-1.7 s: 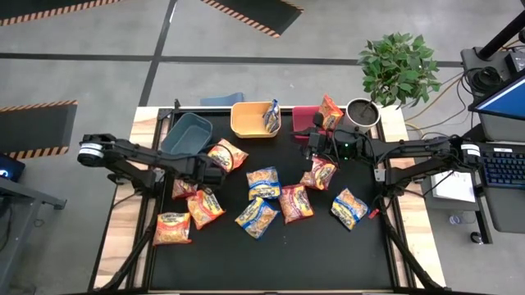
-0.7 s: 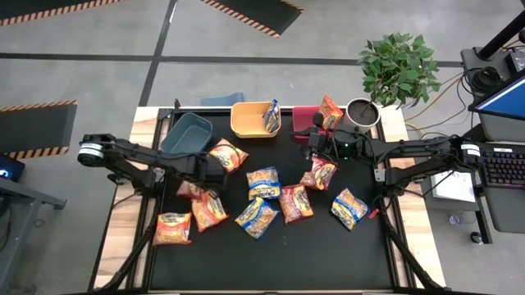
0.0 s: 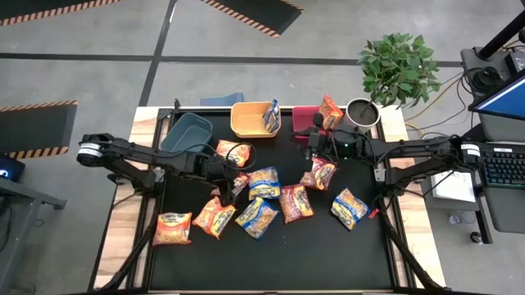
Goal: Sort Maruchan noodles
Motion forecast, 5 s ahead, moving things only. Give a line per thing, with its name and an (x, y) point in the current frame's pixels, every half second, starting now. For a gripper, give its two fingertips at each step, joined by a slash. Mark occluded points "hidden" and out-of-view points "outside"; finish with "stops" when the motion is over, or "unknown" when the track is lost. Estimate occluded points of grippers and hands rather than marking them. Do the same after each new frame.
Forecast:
left gripper: (231, 187)/(232, 183) (233, 186)/(234, 182) (233, 188)/(235, 180) (231, 189)/(235, 179) (228, 189)/(230, 174) (228, 192)/(231, 171) (228, 192)/(228, 172) (225, 190)/(221, 174) (228, 191)/(222, 180) (229, 192)/(223, 182) (229, 191)/(225, 184)

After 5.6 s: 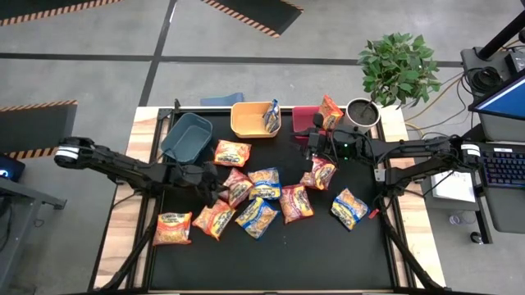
dark red noodle packet: (235, 188) (233, 173) (219, 148) (209, 129) (217, 122) (223, 124) (216, 124) (205, 124) (201, 123) stops
left gripper: (229, 189)/(226, 186) (226, 176)/(224, 173) (212, 155)/(210, 152) (204, 139)/(202, 136) (211, 132)/(208, 129) (215, 133)/(213, 131) (207, 133)/(205, 131) (195, 133)/(193, 130) (191, 133)/(188, 130) stops
right gripper: (290, 134)/(296, 147) (290, 134)/(296, 147) (290, 134)/(296, 147) (290, 134)/(296, 147) (290, 134)/(296, 147) (285, 133)/(291, 147) (264, 129)/(267, 143) (239, 122)/(241, 135) (229, 119)/(229, 135) (218, 120)/(214, 134) (209, 120)/(205, 130)

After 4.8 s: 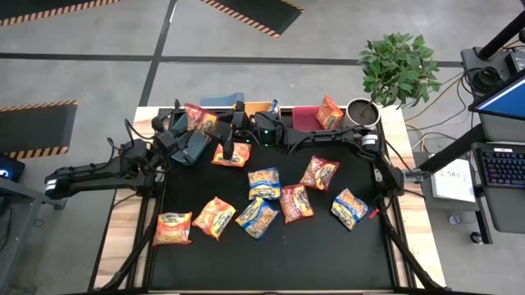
left gripper: (194, 132)/(191, 129) (195, 133)/(188, 123) (193, 132)/(182, 118) (184, 130)/(175, 115) (179, 128)/(171, 114) stops
right gripper: (209, 120)/(204, 132) (208, 122)/(206, 128) (207, 121)/(207, 123) (207, 115)/(206, 118) (204, 114)/(203, 116) (203, 118)/(202, 120) stops

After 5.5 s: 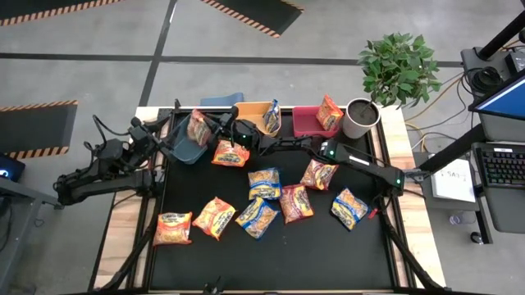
left gripper: (180, 128)/(171, 115) (188, 131)/(181, 116) (198, 135)/(192, 118) (212, 147)/(210, 131) (207, 149)/(201, 135) (203, 144)/(194, 134) (202, 140)/(194, 133) (202, 138)/(195, 132) (201, 136)/(194, 131) (199, 133)/(193, 128) (199, 132)/(193, 127)
right gripper: (205, 115)/(203, 124) (218, 113)/(218, 125) (235, 116)/(237, 128) (269, 130)/(271, 140) (287, 133)/(290, 144) (293, 134)/(296, 145) stops

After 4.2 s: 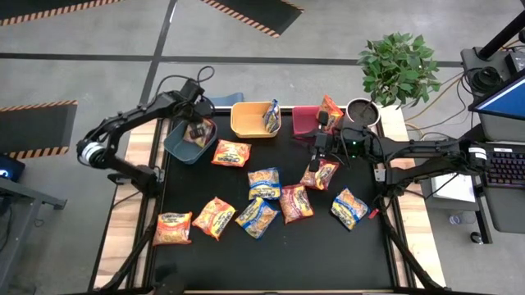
dark red noodle packet: (199, 133) (199, 132) (199, 132) (199, 132) (199, 133) (199, 133) (199, 133) (200, 132) (208, 125) stops
left gripper: (200, 135)/(194, 130) (199, 131)/(192, 126) (200, 132)/(194, 127) (202, 132)/(196, 128) (203, 133)/(197, 128) (204, 133)/(198, 129) (205, 134)/(199, 130) (204, 134)/(201, 131) (207, 126)/(203, 124) (210, 130)/(202, 125) (225, 146)/(221, 134)

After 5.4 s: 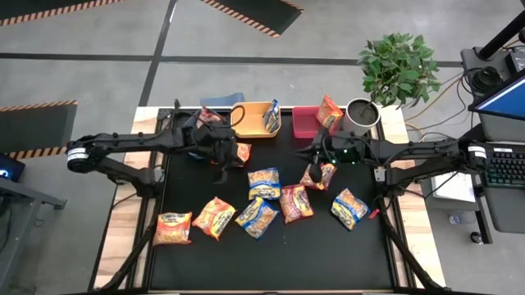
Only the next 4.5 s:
left gripper: (237, 165)/(237, 150) (235, 170)/(235, 154) (237, 167)/(235, 152) (241, 164)/(238, 148) (244, 156)/(243, 147) (246, 151)/(246, 147) (246, 156)/(245, 150) (243, 170)/(242, 158) (249, 184)/(248, 170) (251, 186)/(251, 172)
right gripper: (294, 151)/(296, 156) (295, 155)/(296, 158) (295, 155)/(296, 158) (295, 155)/(296, 158) (295, 162)/(297, 165) (294, 163)/(296, 167) (288, 167)/(293, 174) (281, 179)/(292, 194) (270, 175)/(283, 189) (267, 179)/(275, 191)

